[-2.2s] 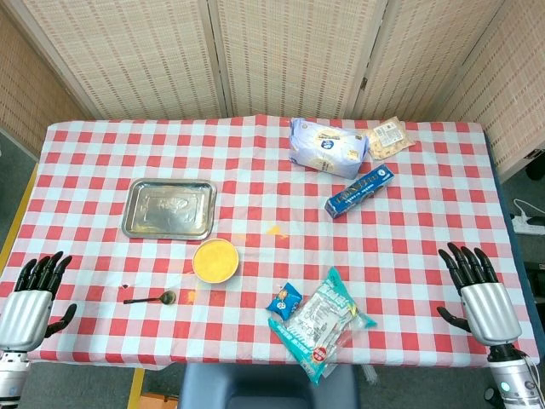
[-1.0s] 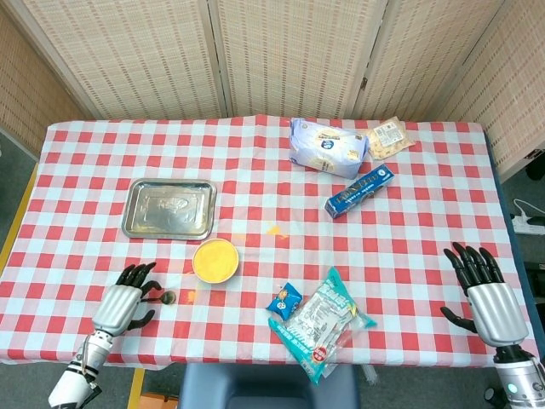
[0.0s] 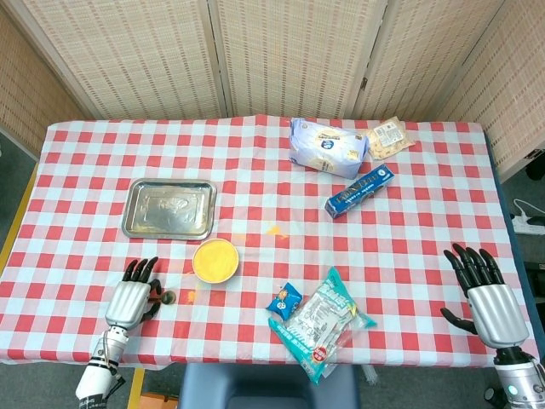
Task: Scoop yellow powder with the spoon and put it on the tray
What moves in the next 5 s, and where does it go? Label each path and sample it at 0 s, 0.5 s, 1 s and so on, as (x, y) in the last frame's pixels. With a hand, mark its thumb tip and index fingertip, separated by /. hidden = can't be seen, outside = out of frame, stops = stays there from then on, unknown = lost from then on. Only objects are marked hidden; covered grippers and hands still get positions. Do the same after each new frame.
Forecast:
small dark metal spoon: (153, 299) (153, 299) (151, 297) (144, 288) (160, 273) (188, 259) (197, 255) stops
left robot hand: (159, 302)/(159, 293) (158, 301)/(158, 296) (155, 298)/(154, 293) (149, 290)/(148, 285) (164, 276)/(164, 270) (191, 262)/(194, 254) (196, 261)/(201, 249) (189, 258)/(195, 242) (178, 249)/(184, 235) (176, 239)/(181, 228) (169, 240)/(172, 233)

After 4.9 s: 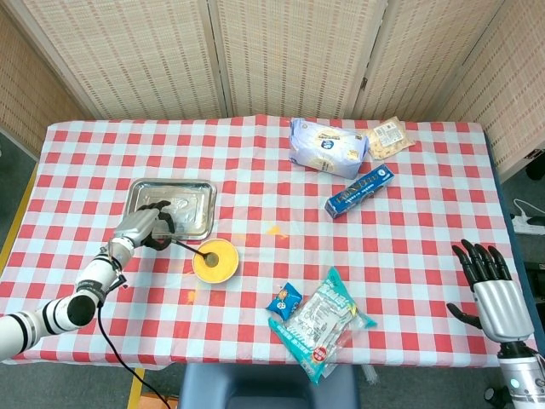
small dark metal spoon: (197, 251) (197, 251) (197, 252) (198, 252) (198, 253) (198, 254) (198, 254) (198, 253) (198, 253) (202, 256) (207, 258)
left robot hand: (169, 239)/(173, 232) (169, 241)/(171, 236) (169, 242)/(171, 237) (170, 243)/(171, 238) (172, 243)/(173, 239) (174, 244)/(175, 240) (173, 245)/(174, 241) (172, 246)/(174, 243) (172, 247)/(174, 243) (174, 249)/(176, 246) (179, 253)/(180, 249)

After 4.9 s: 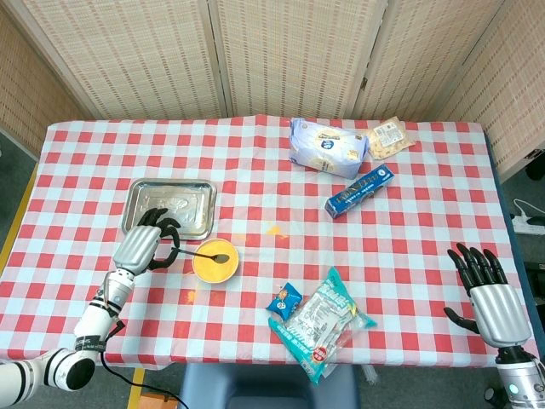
small dark metal spoon: (204, 256) (211, 261) (205, 251) (201, 245) (206, 262) (198, 251) (201, 246) (200, 242) (206, 250) (206, 260) (201, 254)
left robot hand: (175, 251)/(177, 247) (184, 255)/(186, 251) (179, 246)/(181, 241) (175, 240)/(177, 236) (181, 257)/(182, 253) (173, 244)/(175, 238) (175, 241)/(177, 236) (175, 239)/(177, 232) (182, 251)/(185, 244) (181, 258)/(184, 252) (176, 248)/(178, 242)

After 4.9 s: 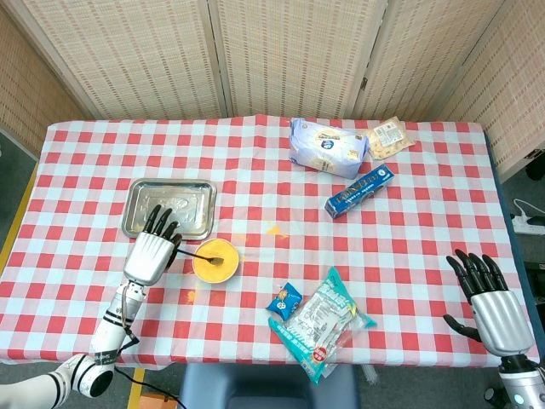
small dark metal spoon: (201, 256) (199, 242) (202, 247) (203, 257) (201, 263) (199, 267) (192, 253) (195, 247) (186, 239) (160, 207) (168, 208)
left robot hand: (176, 251)/(179, 245) (175, 237)/(177, 231) (177, 245)/(179, 239) (177, 255)/(180, 250) (174, 259)/(176, 254) (172, 263)/(174, 258) (166, 247)/(169, 242) (168, 244)/(169, 239) (156, 239)/(158, 234) (133, 209)/(134, 204) (145, 210)/(146, 204)
right robot hand: (445, 316)/(448, 256) (446, 312)/(450, 253) (447, 313)/(450, 254) (446, 314)/(448, 255) (449, 312)/(453, 253) (448, 313)/(452, 254) (449, 312)/(453, 253) (450, 310)/(455, 251) (453, 311)/(461, 252) (452, 307)/(460, 248) (456, 301)/(467, 243)

